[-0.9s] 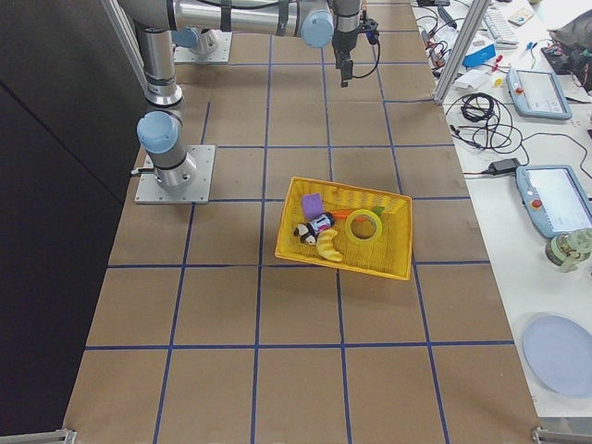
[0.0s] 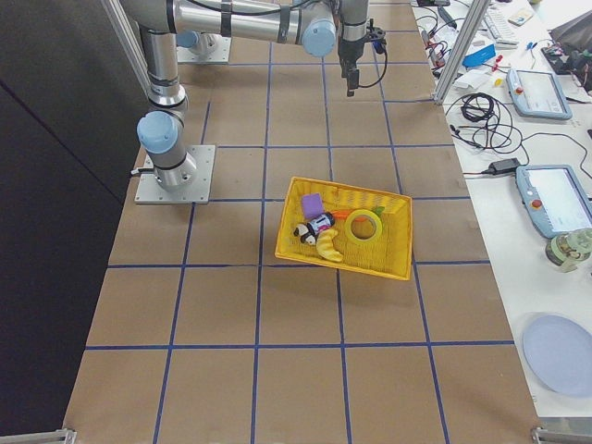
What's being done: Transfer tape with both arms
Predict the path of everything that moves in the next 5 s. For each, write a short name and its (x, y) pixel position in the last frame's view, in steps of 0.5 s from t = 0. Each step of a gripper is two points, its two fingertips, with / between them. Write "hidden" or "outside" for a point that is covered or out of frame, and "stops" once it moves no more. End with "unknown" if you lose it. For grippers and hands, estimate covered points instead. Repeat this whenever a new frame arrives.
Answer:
yellow tape roll: (364, 227) (364, 227) (364, 227) (364, 227) (364, 227) (356, 189) (347, 143) (338, 101) (323, 97) (308, 94) (303, 93)
right gripper: (351, 96)/(351, 92) (362, 146)/(362, 141) (373, 196)/(374, 190) (379, 230)/(380, 224) (371, 226)/(373, 222) (360, 186)/(362, 183) (349, 136)/(350, 133) (338, 91)/(338, 88) (328, 81)/(329, 78) (319, 72)/(319, 68) (322, 73)/(322, 69)

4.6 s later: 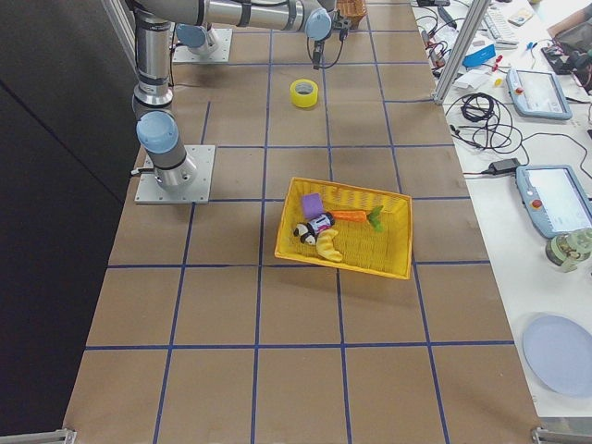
right gripper: (316, 69)/(316, 65) (324, 75)/(324, 71) (331, 81)/(331, 77) (339, 87)/(339, 83) stops

